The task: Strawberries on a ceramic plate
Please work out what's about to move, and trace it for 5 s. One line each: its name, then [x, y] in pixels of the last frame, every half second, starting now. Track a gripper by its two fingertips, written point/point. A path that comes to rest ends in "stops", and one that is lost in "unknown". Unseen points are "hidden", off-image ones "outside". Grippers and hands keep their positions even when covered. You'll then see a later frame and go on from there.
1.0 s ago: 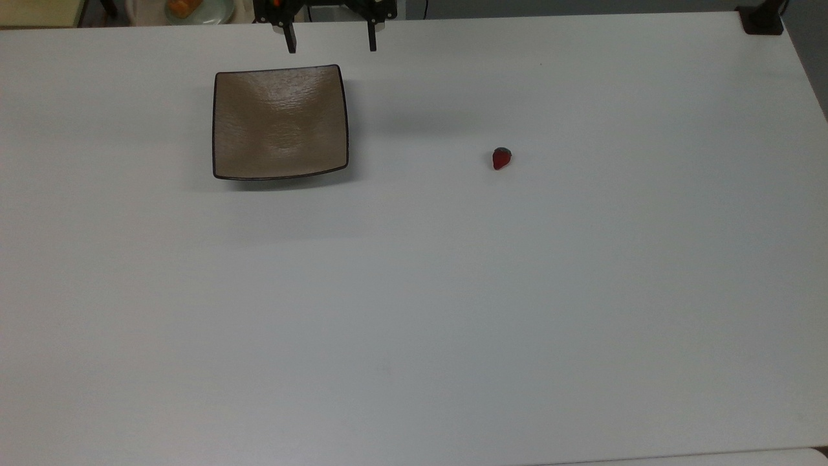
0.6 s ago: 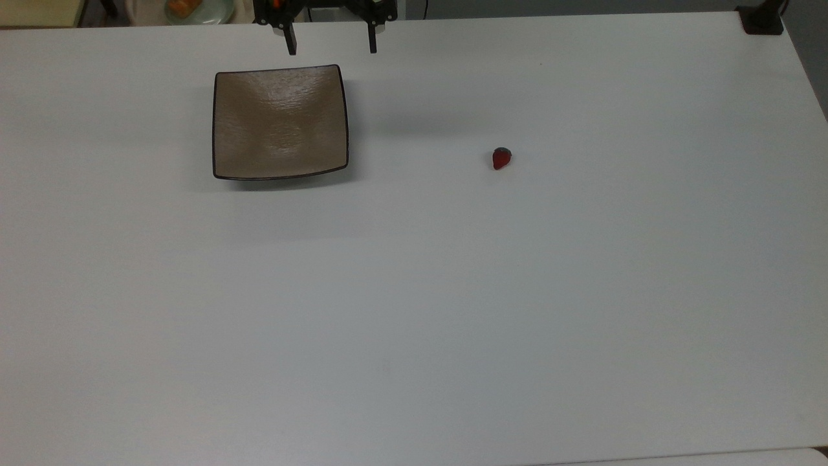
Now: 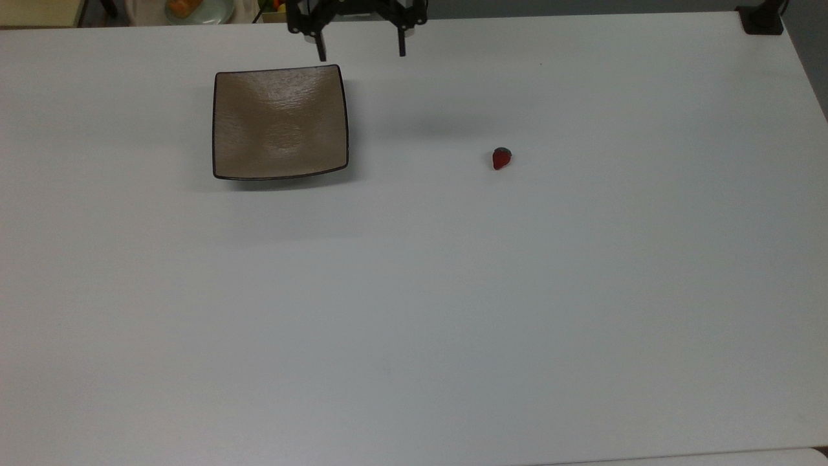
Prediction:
red strawberry: [502, 158] [502, 158] [502, 158] [502, 158] [502, 158] [502, 158] [499, 158] [493, 157] [480, 144] [427, 92] [336, 66]
gripper: [326, 55]/[398, 52] [381, 76]/[448, 68] [417, 99]/[477, 87] [438, 115]/[494, 101] [452, 133]/[503, 119] [464, 151]/[514, 143] [471, 164]/[513, 159] [484, 165]/[501, 162] [471, 156]/[490, 154] [421, 101]/[442, 96] [326, 72]/[347, 65]

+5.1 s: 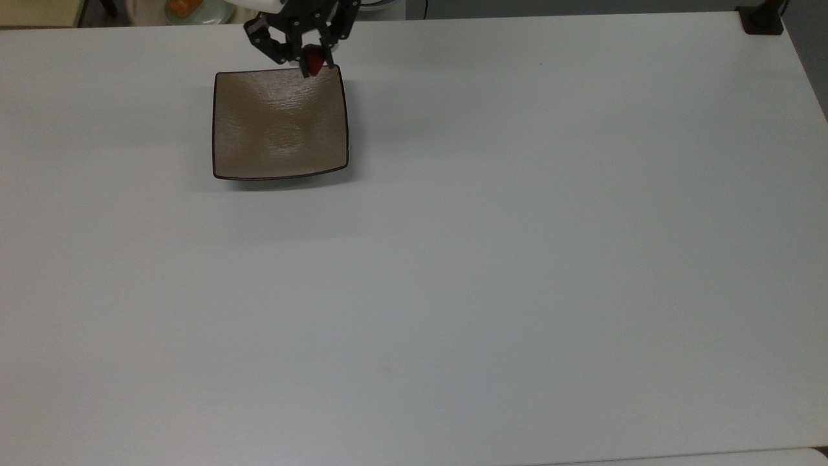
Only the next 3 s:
red strawberry: [313, 60] [306, 77] [295, 109] [287, 128] [285, 138] stops
gripper: [307, 72]/[328, 64] [298, 87]/[318, 79] [288, 114]/[305, 107] [271, 138]/[291, 131] [241, 130]/[299, 120] [258, 50]/[329, 43] [296, 32]/[369, 25]

